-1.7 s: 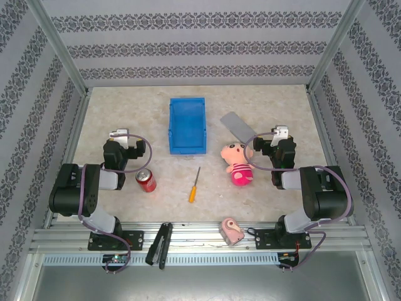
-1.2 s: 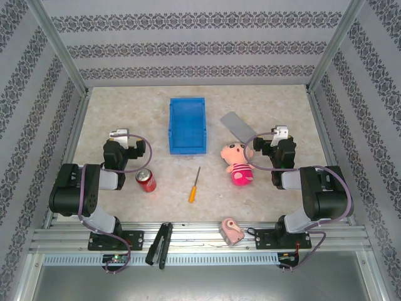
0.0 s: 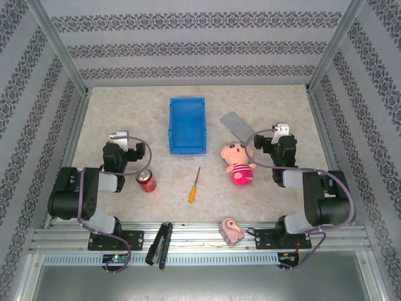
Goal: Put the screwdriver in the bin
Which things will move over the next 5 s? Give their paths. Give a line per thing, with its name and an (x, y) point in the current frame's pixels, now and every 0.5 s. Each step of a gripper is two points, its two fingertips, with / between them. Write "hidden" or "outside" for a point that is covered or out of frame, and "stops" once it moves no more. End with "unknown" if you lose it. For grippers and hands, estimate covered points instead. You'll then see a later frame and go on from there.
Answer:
left gripper: (111, 141)/(138, 142) (109, 139)/(136, 142) (107, 136)/(133, 141) (105, 134)/(130, 140) (104, 139)/(129, 147) (104, 143)/(129, 151) stops
right gripper: (261, 135)/(289, 136) (241, 150)/(269, 148) (221, 164)/(248, 160) (202, 179)/(228, 172) (185, 187)/(210, 181) (184, 190)/(206, 186) (187, 190)/(203, 187) (190, 190)/(200, 188) stops

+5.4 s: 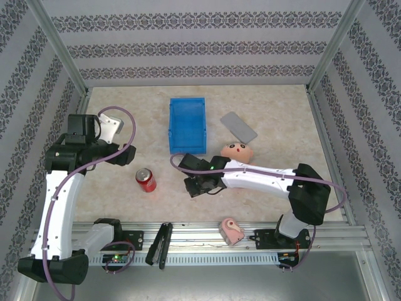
orange-handled screwdriver: hidden hidden (185, 128) (183, 130) (181, 132) stops
left gripper: (105, 145)/(129, 154) (105, 149)/(130, 158) (107, 149)/(132, 157) (107, 148)/(132, 157) (108, 148)/(133, 157) (108, 148)/(133, 157) (108, 149)/(133, 156) (105, 145)/(132, 148) (103, 145)/(131, 145) stops
right gripper: (191, 184)/(197, 182) (188, 148)/(194, 147) (184, 134)/(189, 133) (181, 135)/(189, 134) (179, 136)/(189, 135) (177, 137)/(189, 136) (185, 117)/(209, 114) (228, 129)/(255, 128) (256, 133)/(284, 134) (258, 135)/(286, 137) (260, 137)/(289, 139)

